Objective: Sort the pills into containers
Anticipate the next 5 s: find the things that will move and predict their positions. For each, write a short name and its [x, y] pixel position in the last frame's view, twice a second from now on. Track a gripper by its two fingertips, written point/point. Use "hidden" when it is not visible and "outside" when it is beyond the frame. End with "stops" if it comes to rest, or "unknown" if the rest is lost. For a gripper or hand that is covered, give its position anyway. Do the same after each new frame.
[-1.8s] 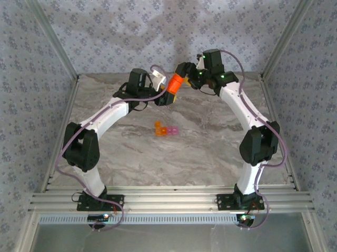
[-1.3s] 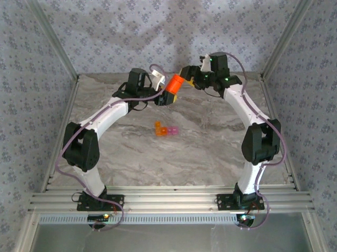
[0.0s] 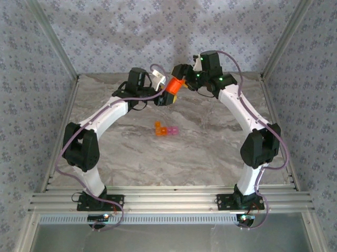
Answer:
orange pill bottle: [173, 87] [174, 85] [175, 83] [176, 86] [176, 85] [175, 83] [178, 86] [177, 85] [173, 79] [176, 81] [177, 82]
orange bottle cap: [179, 78] [179, 76] [180, 76] [182, 78] [182, 77] [182, 76] [184, 78] [183, 77] [179, 70] [182, 74] [183, 75]
robot's left gripper: [171, 93]/[176, 97] [173, 92]/[177, 95] [173, 91]/[178, 95] [172, 92]/[178, 97] [172, 91]/[177, 95] [173, 89]/[178, 93] [174, 91]/[179, 96] [174, 90]/[179, 96] [172, 84]/[177, 88] [173, 87]/[178, 92] [172, 88]/[178, 93]
robot's right gripper: [172, 74]/[180, 81] [176, 74]/[180, 78] [185, 66]/[193, 75] [177, 71]/[186, 80] [179, 74]/[183, 78] [187, 64]/[194, 72] [180, 66]/[190, 77] [178, 73]/[184, 79] [180, 65]/[187, 72] [188, 64]/[196, 75] [180, 68]/[187, 77]

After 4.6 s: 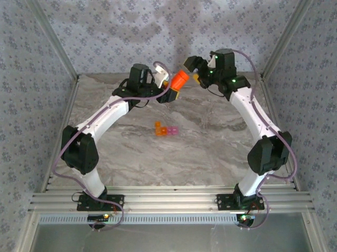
orange pill bottle: [177, 82] [177, 82] [177, 81] [176, 79] [175, 78] [177, 81] [178, 84] [177, 83] [177, 83] [174, 79] [172, 75]
orange bottle cap: [183, 75] [183, 75] [183, 74] [183, 71] [183, 69] [184, 73] [184, 77] [184, 77] [184, 76] [180, 70] [178, 66]
robot's left gripper: [172, 87]/[178, 92] [172, 87]/[178, 93] [172, 87]/[178, 93] [173, 88]/[178, 93] [173, 83]/[177, 88] [173, 87]/[179, 92] [172, 88]/[178, 94] [172, 87]/[178, 93] [173, 86]/[178, 92] [173, 84]/[179, 89] [172, 80]/[177, 84]
robot's right gripper: [185, 65]/[194, 76] [180, 67]/[187, 77] [178, 68]/[185, 77] [179, 71]/[184, 78] [180, 64]/[185, 71] [185, 62]/[193, 74] [180, 68]/[190, 79] [180, 71]/[186, 79] [179, 71]/[184, 76] [176, 67]/[181, 70] [179, 63]/[189, 71]

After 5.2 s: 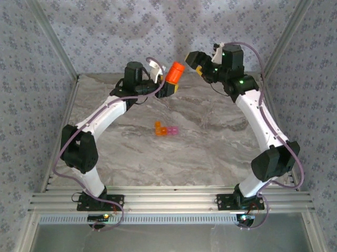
orange pill bottle: [173, 75] [177, 81] [178, 81] [177, 79] [177, 77] [178, 77] [179, 76] stops
orange bottle cap: [179, 66] [183, 73] [184, 72] [183, 70] [183, 69] [184, 68] [185, 67] stops
robot's left gripper: [172, 81]/[177, 86] [175, 86]/[180, 91] [175, 87]/[180, 92] [175, 84]/[180, 89] [175, 81]/[180, 87] [175, 83]/[180, 88] [177, 81]/[182, 86] stops
robot's right gripper: [186, 59]/[196, 69] [179, 64]/[190, 75] [182, 68]/[187, 73] [191, 61]/[199, 70] [181, 61]/[191, 71] [180, 64]/[186, 70] [182, 62]/[186, 65] [182, 61]/[186, 64] [185, 55]/[194, 62] [184, 56]/[196, 68] [182, 57]/[192, 67]

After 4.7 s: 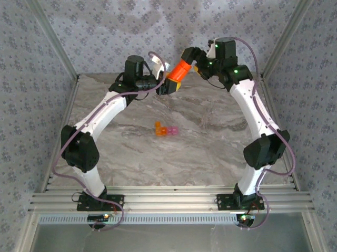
orange bottle cap: [185, 65] [186, 66] [187, 64] [187, 63] [186, 61] [185, 60] [185, 62] [187, 65] [188, 66] [189, 60] [196, 55]
robot's left gripper: [175, 79]/[180, 84] [176, 80]/[180, 85] [177, 80]/[182, 86] [177, 78]/[181, 82] [178, 72]/[181, 76] [176, 73]/[180, 77] [176, 80]/[181, 84] [177, 81]/[182, 85] [177, 80]/[182, 85] [179, 75]/[181, 78] [178, 74]/[180, 77]
robot's right gripper: [182, 57]/[193, 68] [181, 57]/[191, 67] [180, 60]/[187, 67] [183, 58]/[188, 63] [180, 49]/[184, 51] [187, 47]/[197, 56] [187, 53]/[197, 66] [183, 59]/[191, 69] [184, 61]/[189, 67] [183, 54]/[189, 56] [195, 45]/[199, 47]

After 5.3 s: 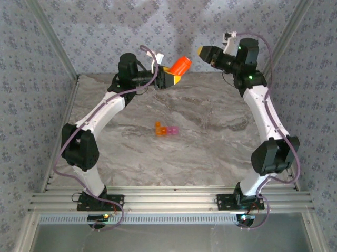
orange pill bottle: [179, 68] [171, 66] [166, 69] [163, 72] [162, 74] [160, 83] [157, 97] [155, 107] [153, 116] [151, 124] [151, 130]
orange bottle cap: [203, 55] [204, 99] [208, 121] [210, 131] stops
robot's left gripper: [177, 74]/[179, 77] [169, 73]/[173, 76] [164, 75]/[169, 79] [161, 78]/[166, 82] [161, 78]/[165, 82] [157, 86]/[162, 89] [155, 100]/[161, 104] [150, 114]/[156, 117] [149, 125]/[155, 127] [148, 131]/[154, 133] [148, 135]/[155, 137]
robot's right gripper: [199, 50]/[204, 53] [204, 100]/[212, 103] [207, 120]/[215, 121] [207, 125]/[215, 126] [204, 127]/[217, 130] [199, 116]/[213, 119] [197, 113]/[210, 116] [192, 112]/[205, 115] [182, 111]/[194, 113] [177, 115]/[190, 116] [177, 118]/[189, 118]

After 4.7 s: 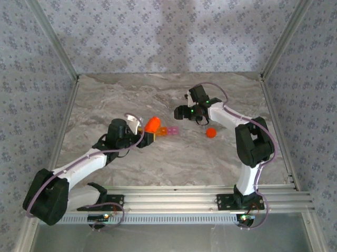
orange pill bottle: [151, 128] [151, 131] [152, 134] stops
robot's left gripper: [148, 132]/[154, 134] [148, 137]/[154, 139] [148, 139]/[155, 141] stops
robot's right gripper: [177, 116]/[189, 116] [176, 121]/[189, 121] [173, 125]/[185, 124] [171, 126]/[184, 125] stops

